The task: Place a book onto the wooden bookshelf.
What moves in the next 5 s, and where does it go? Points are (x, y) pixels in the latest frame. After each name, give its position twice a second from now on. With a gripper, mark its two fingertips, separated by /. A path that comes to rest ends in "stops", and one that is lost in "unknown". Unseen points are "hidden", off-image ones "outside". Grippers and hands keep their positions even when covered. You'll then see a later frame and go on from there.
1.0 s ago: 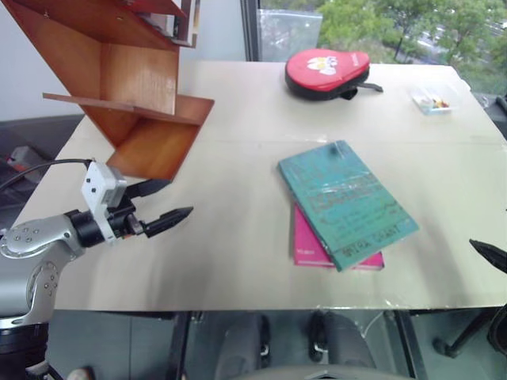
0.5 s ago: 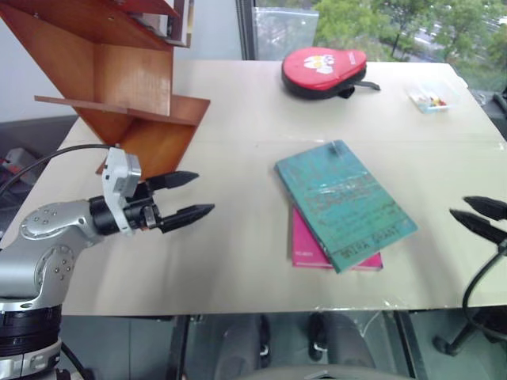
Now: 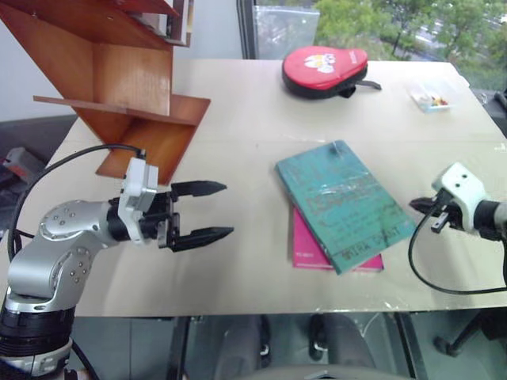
teal book: (343, 200) (325, 199) (308, 198) (289, 196) (280, 196) (271, 195) (265, 195) (266, 195) (267, 195) (278, 151) (295, 96)
pink book: (334, 216) (319, 213) (305, 209) (290, 205) stops
left gripper: (234, 229)/(227, 187) (233, 232)/(225, 191) (233, 235)/(224, 194) (232, 238)/(223, 197) (221, 238)/(212, 198) (210, 238)/(200, 199) (213, 223)/(202, 195) (230, 200)/(221, 192) (248, 178)/(240, 188) (252, 147)/(245, 150) (256, 104)/(249, 104)
right gripper: (409, 203)/(414, 202) (382, 206)/(386, 206) (356, 209)/(358, 211) (330, 211)/(331, 214) (322, 204)/(324, 207) (315, 198)/(316, 200) (314, 201)/(319, 192) (325, 213)/(335, 185) (336, 225)/(352, 177) (337, 213)/(355, 166) (339, 198)/(358, 154)

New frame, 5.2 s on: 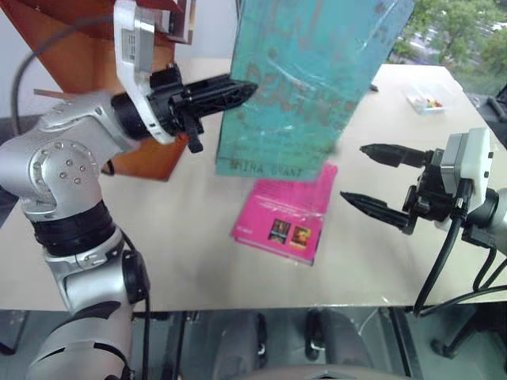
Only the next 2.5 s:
teal book: (301, 74) (223, 68) (127, 89) (112, 93) (95, 90) (78, 89)
left gripper: (258, 86)/(250, 85) (195, 79)/(191, 74) (119, 92)/(119, 82) (136, 96)/(135, 88) (168, 92)/(164, 92) (187, 86)/(182, 93)
right gripper: (340, 192)/(360, 149) (332, 174)/(353, 127) (320, 158)/(341, 105) (322, 161)/(345, 109) (326, 166)/(350, 115) (325, 158)/(352, 104)

